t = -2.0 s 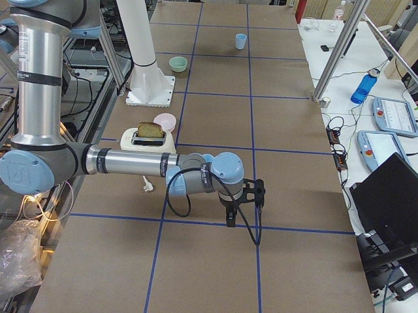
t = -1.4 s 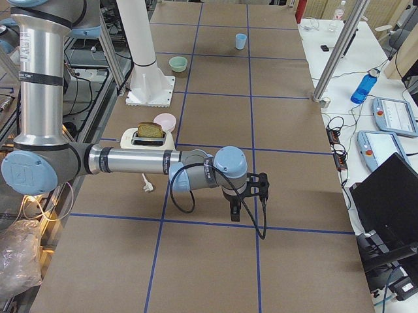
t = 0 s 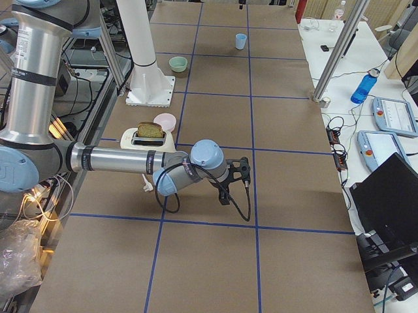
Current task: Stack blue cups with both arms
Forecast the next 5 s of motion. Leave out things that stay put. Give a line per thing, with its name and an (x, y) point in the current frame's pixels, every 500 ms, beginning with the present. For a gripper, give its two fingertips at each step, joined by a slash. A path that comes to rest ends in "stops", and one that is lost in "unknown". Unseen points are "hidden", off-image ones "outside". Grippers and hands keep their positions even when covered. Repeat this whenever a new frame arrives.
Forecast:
robot's left gripper: (243, 4)/(240, 9) (241, 13)/(238, 18) (241, 20)/(238, 25) (241, 24)/(238, 29) (243, 27)/(241, 32) (243, 30)/(242, 34) (242, 32)/(240, 36) (239, 35)/(238, 38) (237, 38)/(237, 39) (238, 38)/(238, 38) (241, 36)/(241, 36)
robot's right gripper: (226, 176)/(228, 198) (219, 169)/(224, 189) (214, 168)/(220, 186) (213, 161)/(220, 178) (213, 158)/(221, 175) (210, 158)/(218, 175) (209, 159)/(217, 175) (207, 159)/(216, 175) (205, 159)/(214, 174) (203, 160)/(212, 174) (201, 163)/(209, 176)

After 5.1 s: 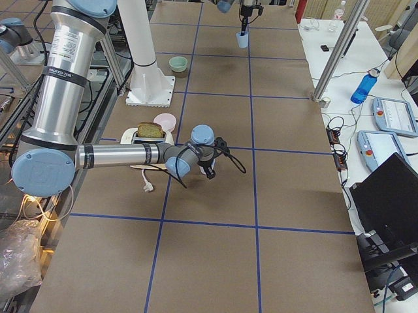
light blue cup: (242, 40) (243, 39) (243, 40) (242, 44) (242, 49) (242, 54) hidden hidden hidden (233, 87) (233, 87)
light blue cup: (206, 164) (207, 164) (209, 163) (213, 161) (224, 149) (236, 135) (243, 119) (247, 108) (246, 102) (246, 96) (244, 90)
robot's left gripper: (241, 36)/(241, 36) (241, 35)/(241, 35) (242, 35)/(242, 35) (240, 40)/(240, 40) (238, 47)/(238, 47) (240, 52)/(240, 52) (238, 62)/(238, 62) (235, 73)/(235, 74) (231, 80)/(231, 80) stops
robot's right gripper: (202, 164)/(209, 176) (207, 167)/(211, 173) (212, 168)/(213, 169) (216, 166)/(216, 167) (230, 152)/(230, 153) (241, 138)/(242, 138) (249, 120)/(249, 121) (251, 108)/(252, 109) (250, 98)/(250, 98) stops

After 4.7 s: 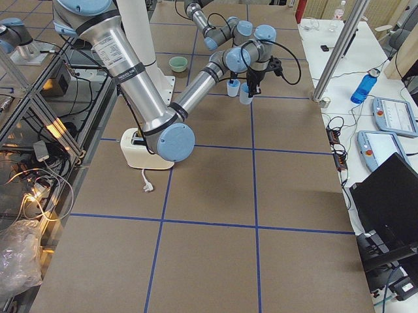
light blue cup: (246, 94) (243, 87) (241, 81) (238, 73) (235, 72) (232, 73) (232, 74) stops
robot's left gripper: (230, 82)/(230, 83) (234, 75)/(235, 80) (241, 60)/(242, 65) (248, 44)/(247, 49) (252, 34)/(250, 38) stops
robot's right gripper: (250, 96)/(250, 97) (248, 92)/(248, 92) (245, 84)/(245, 84) (241, 75)/(241, 75) (237, 73)/(237, 74) (235, 75)/(235, 75) (234, 76)/(234, 77) (233, 78)/(233, 79) (232, 79)/(232, 79) (234, 78)/(234, 79) (236, 79)/(237, 79)

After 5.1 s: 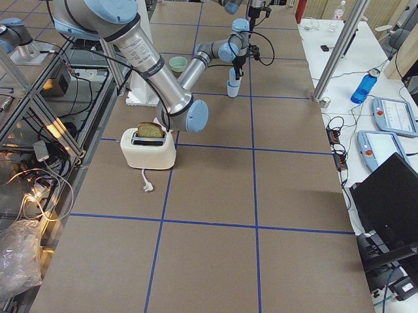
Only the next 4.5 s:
light blue cup: (234, 77) (234, 77) (234, 78) (234, 81) (234, 84) (234, 86) hidden hidden hidden (234, 86)
robot's left gripper: (249, 33)/(248, 38) (249, 33)/(248, 38) (249, 33)/(248, 37) (249, 33)/(248, 37) (250, 32)/(249, 36) (254, 23)/(251, 27) (251, 8)/(248, 13) outside/(239, 5) outside/(235, 2) outside/(233, 1)
robot's right gripper: (237, 79)/(237, 79) (237, 79)/(238, 79) (237, 79)/(237, 79) (236, 76)/(238, 81) (240, 74)/(244, 86) (252, 83)/(257, 97) (257, 94)/(262, 108) (263, 107)/(266, 123) (279, 142)/(282, 160) (250, 188)/(248, 210)

